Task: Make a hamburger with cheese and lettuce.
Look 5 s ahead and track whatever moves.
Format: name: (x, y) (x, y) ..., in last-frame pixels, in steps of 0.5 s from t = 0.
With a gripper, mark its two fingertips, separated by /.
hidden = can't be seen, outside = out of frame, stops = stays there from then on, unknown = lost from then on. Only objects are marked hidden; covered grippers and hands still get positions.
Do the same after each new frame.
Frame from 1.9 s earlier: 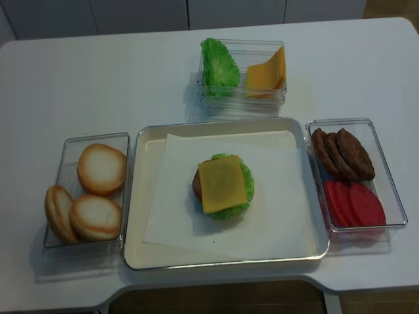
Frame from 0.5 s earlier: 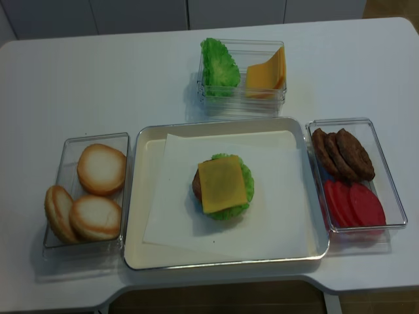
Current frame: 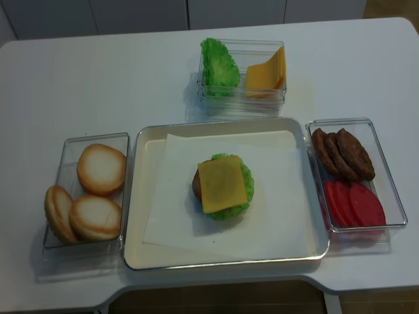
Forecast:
black robot gripper: outside outside (25, 216)/(14, 241) (34, 193)/(27, 218) (46, 174)/(41, 201) (55, 175)/(46, 203) (64, 181)/(52, 205) (70, 189)/(55, 208) (70, 197)/(53, 210) (67, 201)/(53, 210) (65, 203)/(52, 211)

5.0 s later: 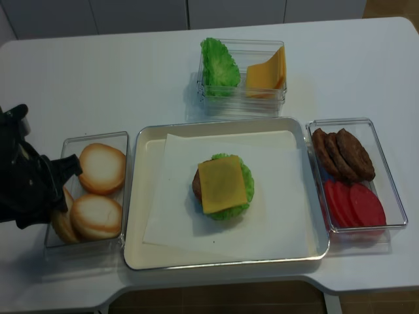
sesame top bun: (65, 215) (65, 215) (65, 213) (66, 208) (63, 205) (56, 201) (50, 197) (55, 189) (81, 176) (107, 163) (159, 151)
black robot gripper: (65, 203)/(52, 211) (65, 204)/(52, 211) (65, 202)/(52, 209) (64, 197)/(51, 204) (61, 194)/(48, 201) (53, 189)/(40, 196) (45, 184)/(31, 192) (52, 179)/(37, 185) (83, 171)/(67, 174) (113, 164)/(97, 163) (165, 161)/(154, 145)

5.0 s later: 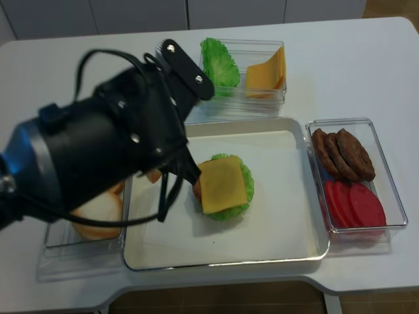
sesame top bun: (164, 150) (208, 140) (223, 155) (229, 165) (236, 174) (239, 174) (242, 173) (230, 168) (224, 168) (221, 166) (219, 167)
black robot gripper: (169, 160)/(159, 144) (211, 146)/(204, 126) (225, 158)/(221, 141) (231, 170)/(228, 156) (238, 183)/(236, 172) (243, 184)/(242, 173) (247, 184)/(249, 174) (237, 180)/(239, 168) (231, 180)/(233, 167) (227, 178)/(228, 165) (225, 179)/(226, 166)

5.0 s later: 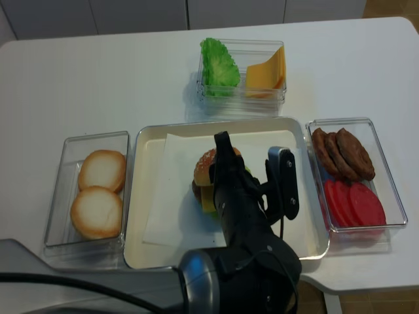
sesame top bun: (219, 167) (218, 165) (220, 165) (220, 168) (221, 170) (219, 177) (219, 181) stops
black robot gripper: (225, 179)/(226, 166) (225, 177)/(226, 164) (227, 178)/(229, 164) (227, 180)/(229, 162) (227, 182)/(228, 161) (224, 187)/(224, 166) (221, 190)/(220, 171) (220, 192)/(218, 174) (216, 191)/(212, 167) (211, 192)/(206, 165) (190, 184)/(180, 157)

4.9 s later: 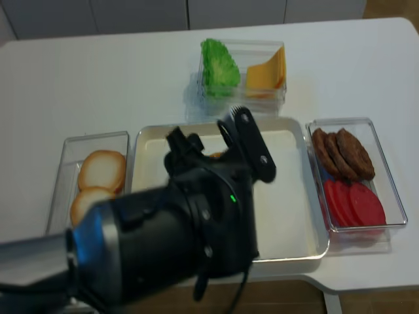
black robot gripper: (192, 180)/(183, 148) (182, 197)/(169, 185) (140, 171)/(127, 177) (107, 150)/(98, 161) (67, 170)/(52, 184) (30, 207)/(17, 224) outside outside outside outside outside

